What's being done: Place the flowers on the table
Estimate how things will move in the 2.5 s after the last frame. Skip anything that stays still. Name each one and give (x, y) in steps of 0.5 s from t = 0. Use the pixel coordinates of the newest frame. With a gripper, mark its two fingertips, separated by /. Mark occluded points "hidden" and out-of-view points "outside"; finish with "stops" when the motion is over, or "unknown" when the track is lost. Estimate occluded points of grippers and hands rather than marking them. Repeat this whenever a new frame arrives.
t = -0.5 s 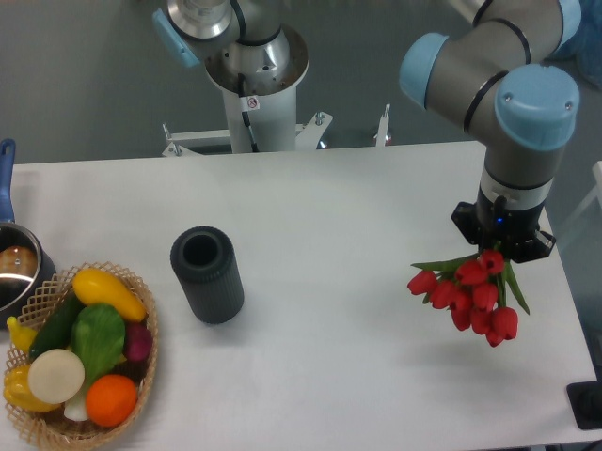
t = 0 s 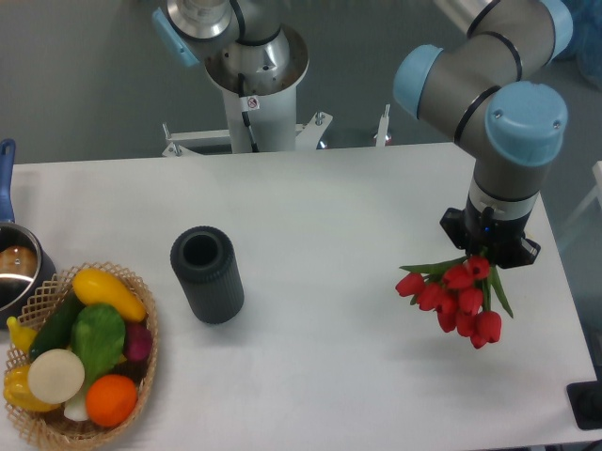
bunch of red tulips: (465, 289) (447, 306) (411, 324) (380, 337) (368, 339) (368, 339)
gripper: (483, 267)/(477, 264) (464, 284)/(459, 281) (433, 299)/(429, 296) (401, 316)/(394, 311) (400, 328)/(379, 313) (437, 308)/(391, 281)

